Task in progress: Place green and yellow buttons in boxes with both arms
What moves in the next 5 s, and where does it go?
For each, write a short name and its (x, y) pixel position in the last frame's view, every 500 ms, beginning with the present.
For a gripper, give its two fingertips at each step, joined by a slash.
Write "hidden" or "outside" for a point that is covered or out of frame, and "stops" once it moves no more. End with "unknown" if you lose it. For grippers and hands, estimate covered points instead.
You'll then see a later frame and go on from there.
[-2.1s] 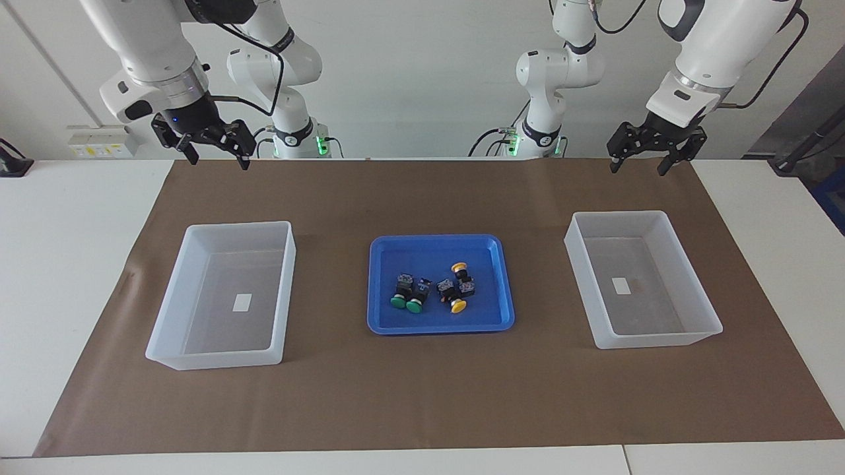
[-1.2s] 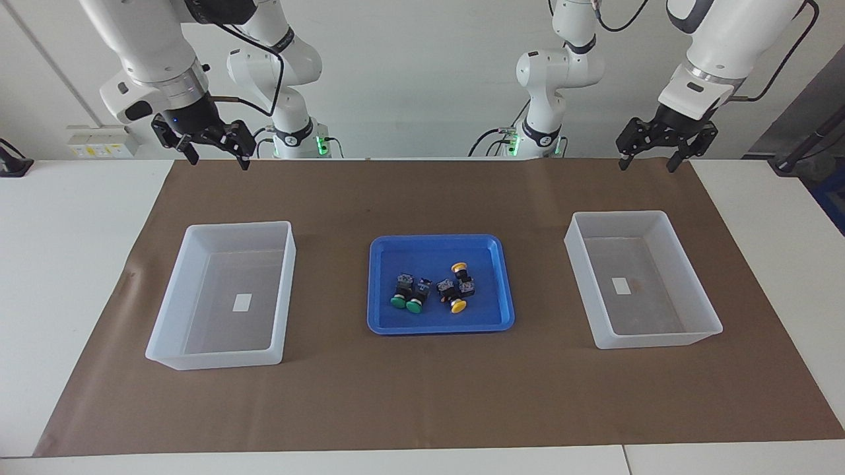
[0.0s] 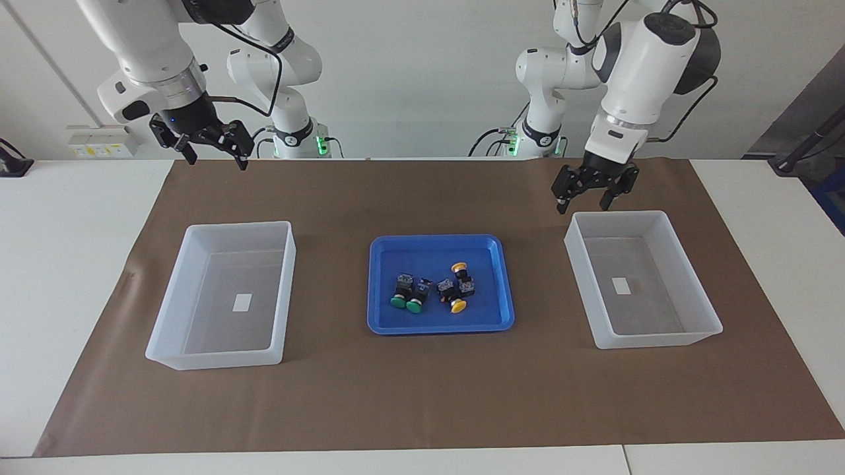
yellow push button: (463, 278) (463, 278) (463, 278) (463, 278) (463, 278) (463, 278) (463, 278) (468, 278) (503, 275) (577, 273) (635, 276)
robot's left gripper: (562, 213)/(601, 209) (504, 272)/(538, 264) (462, 285)/(494, 276) (451, 286)/(482, 277) (456, 289)/(485, 279) (454, 286)/(478, 279) (453, 286)/(479, 278) (456, 283)/(471, 278) (487, 277)/(499, 274) (577, 273)/(589, 269) (644, 273)/(657, 271)
robot's right gripper: (195, 161)/(242, 166) (195, 161)/(242, 166) (195, 163)/(242, 168) (218, 197)/(264, 201) (292, 244)/(334, 251) (318, 260)/(358, 268) (329, 261)/(369, 268) (332, 262)/(372, 269) (346, 279)/(386, 285) (384, 284)/(421, 289) (400, 289)/(433, 292)

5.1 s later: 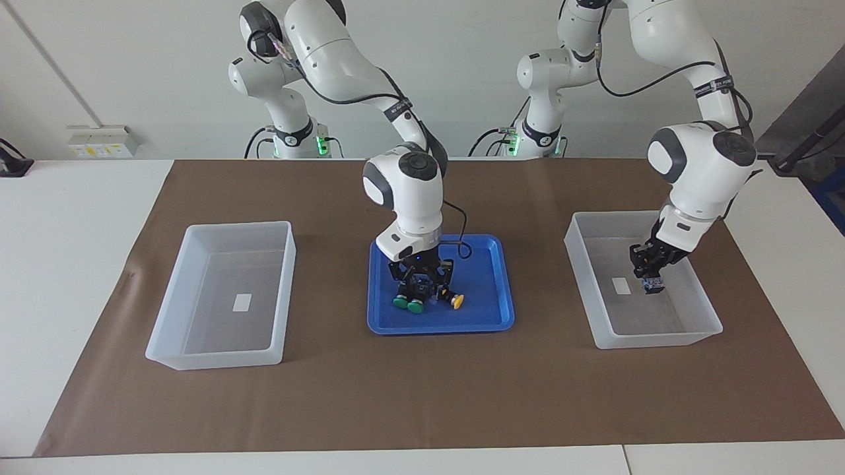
yellow push button: (650, 277) (622, 280) stops
green push button: (419, 296) (419, 296) (419, 296) (419, 296) (418, 295) (405, 290) (356, 267) (296, 260) (243, 272) (228, 295) (232, 316)
robot's left gripper: (642, 275)/(654, 273) (619, 279)/(637, 277) (623, 278)/(659, 274) (612, 275)/(645, 265) (559, 278)/(586, 262) (533, 282)/(554, 262) (466, 292)/(484, 270) (445, 304)/(465, 282) (448, 306)/(469, 284) (446, 308)/(468, 286) (442, 310)/(465, 288)
robot's right gripper: (407, 290)/(434, 293) (411, 293)/(431, 296) (407, 295)/(428, 299) (408, 300)/(429, 303) (412, 302)/(424, 304) (396, 296)/(410, 299) (353, 268)/(367, 272) (290, 264)/(305, 267) (229, 277)/(244, 277) (225, 301)/(239, 301) (225, 322)/(239, 321)

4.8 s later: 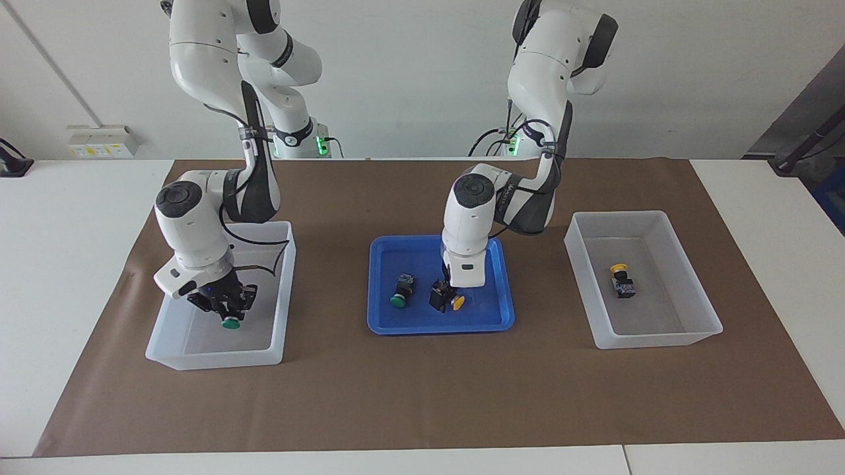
yellow push button: (449, 296) (449, 296) (455, 294) (528, 277) (630, 271) (635, 269) (640, 274) stops
green push button: (401, 292) (401, 292) (401, 292) (401, 292) (401, 292) (401, 292) (401, 292) (403, 291) (387, 291) (325, 296) (252, 302)
robot's left gripper: (443, 311)/(466, 288) (443, 307)/(458, 293) (453, 303)/(462, 295) (521, 286)/(531, 279) (631, 278)/(642, 274) (635, 276)/(645, 274) (626, 274)/(649, 271) (631, 266)/(667, 263) (624, 223)/(666, 225) (628, 170)/(673, 172) (627, 168)/(672, 170)
robot's right gripper: (226, 317)/(240, 317) (222, 328)/(241, 328) (205, 326)/(248, 324) (212, 290)/(256, 290) (290, 275)/(332, 277) (371, 280)/(411, 284) (385, 286)/(422, 292) (391, 290)/(419, 293) (395, 291)/(411, 293) (316, 296)/(334, 298) (238, 302)/(258, 301)

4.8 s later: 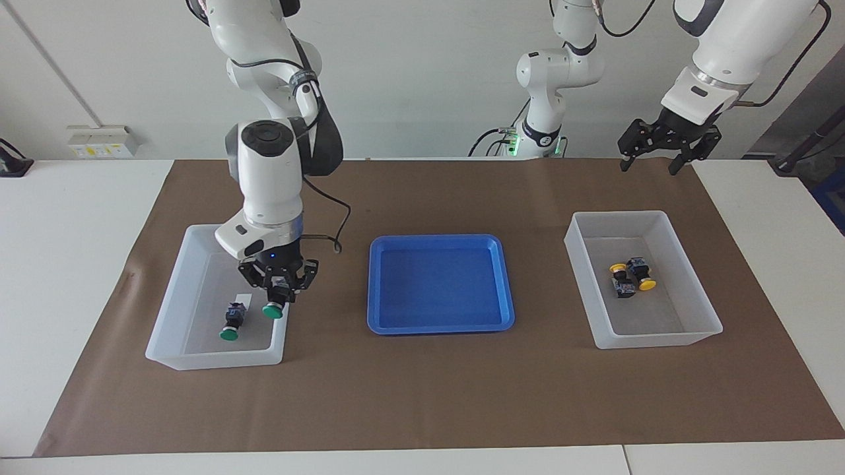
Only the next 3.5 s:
green push button: (276, 300) (224, 305) (211, 307) (219, 311) stops
robot's right gripper: (268, 299)/(287, 299) (220, 304)/(239, 302) (205, 309)/(223, 305) (204, 310)/(232, 304) (194, 310)/(237, 304) (202, 270)/(248, 271) (186, 202)/(234, 206) (182, 180)/(230, 185)

